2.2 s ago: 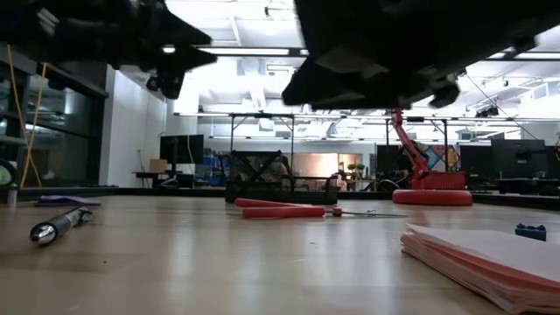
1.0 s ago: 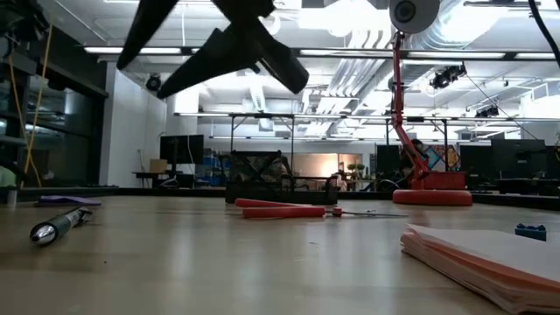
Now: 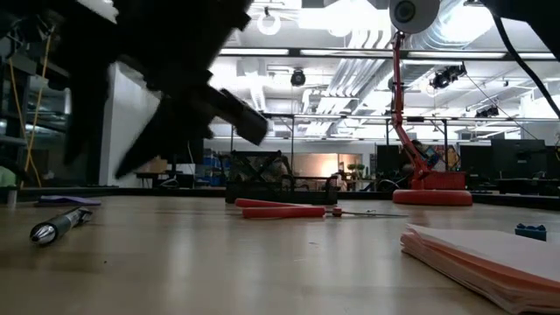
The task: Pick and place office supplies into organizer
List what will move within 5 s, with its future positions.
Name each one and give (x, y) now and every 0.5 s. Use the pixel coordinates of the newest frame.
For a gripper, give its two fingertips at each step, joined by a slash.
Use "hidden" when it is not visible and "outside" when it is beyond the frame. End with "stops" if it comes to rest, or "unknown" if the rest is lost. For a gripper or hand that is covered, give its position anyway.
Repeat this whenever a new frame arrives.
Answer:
black and silver pen: (62, 225) (62, 225) (57, 225) (55, 225) (81, 219) (118, 160) (134, 73) hidden hidden hidden hidden
robot's right gripper: (64, 159)/(110, 174) (27, 181)/(80, 192) (8, 220)/(67, 227) (51, 262)/(84, 259) (77, 234)/(82, 234) (109, 169)/(112, 169) (136, 57)/(139, 58) outside outside outside outside

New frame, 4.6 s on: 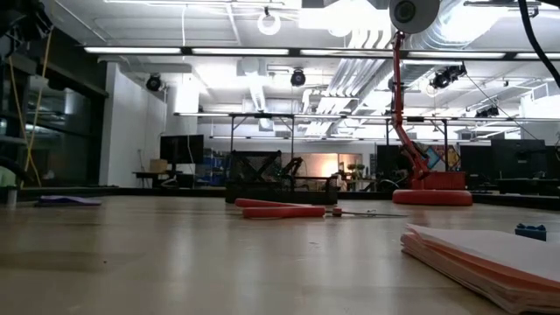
black and silver pen: hidden hidden hidden hidden hidden (204, 34) (246, 62) (260, 115) (255, 131) (254, 150) (253, 165)
robot's left gripper: outside outside outside outside outside (187, 5)/(187, 1) (231, 36)/(232, 33) (257, 97)/(259, 96) (254, 108)/(256, 107) (261, 131)/(264, 130) (262, 119)/(269, 113)
robot's right gripper: outside outside outside outside (145, 8)/(195, 19) (271, 72)/(300, 73) (316, 161)/(341, 154) (332, 151)/(358, 146) stops

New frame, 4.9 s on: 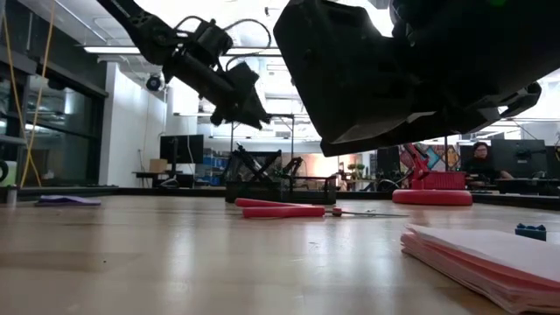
robot's left gripper: (261, 127)/(268, 123) (258, 73)/(261, 62) (250, 24)/(248, 9) outside outside outside outside outside outside outside outside
robot's right gripper: (329, 151)/(355, 147) (328, 147)/(353, 144) (329, 151)/(355, 148) (297, 26)/(324, 31) (230, 100)/(256, 95) (209, 78)/(225, 88) (231, 104)/(246, 113) (245, 171)/(251, 171) (266, 199)/(265, 197) (262, 198)/(262, 196) (273, 219)/(272, 215)

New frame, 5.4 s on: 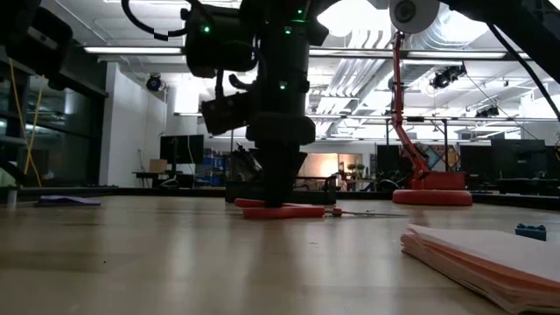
red-handled scissors: (312, 210) (285, 191) (264, 133) (236, 101) (227, 94) (194, 78) (229, 90) (258, 80) (259, 97) (254, 119) (252, 126)
robot's right gripper: (271, 221)/(271, 219) (243, 182)/(243, 181) (233, 112)/(233, 112) (213, 83)/(213, 83) (208, 75)/(208, 75) (179, 53)/(179, 53) (222, 33)/(222, 33) (257, 45)/(257, 45) (260, 77)/(260, 77) (255, 101)/(255, 101) (251, 97)/(251, 97)

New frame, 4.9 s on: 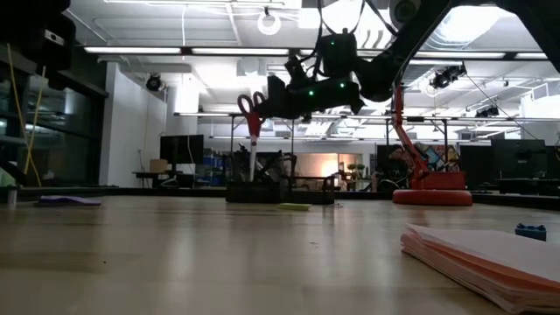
red-handled scissors: (253, 131) (248, 107) (246, 107) (244, 132) (242, 153) stops
robot's right gripper: (254, 109)/(254, 109) (251, 84)/(251, 84) (247, 80)/(247, 80) (244, 113)/(245, 113) (237, 108)/(246, 109) (262, 93)/(268, 94) (329, 141)/(333, 144) (353, 171)/(356, 174) (357, 193)/(356, 194) (341, 192)/(340, 192) (337, 196)/(338, 196)

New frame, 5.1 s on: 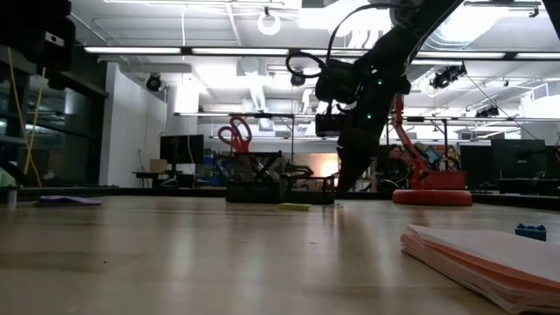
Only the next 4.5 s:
small metal clip: (337, 206) (337, 206) (338, 206) (338, 206) (323, 194) (299, 175) hidden hidden hidden hidden
robot's right gripper: (337, 196)/(338, 196) (337, 203)/(338, 202) (341, 212)/(342, 211) (343, 213)/(343, 212) (326, 198)/(326, 199) (280, 154)/(281, 154) (246, 165)/(247, 165) (250, 181)/(251, 180) (254, 180)/(256, 179) (252, 179)/(258, 176)

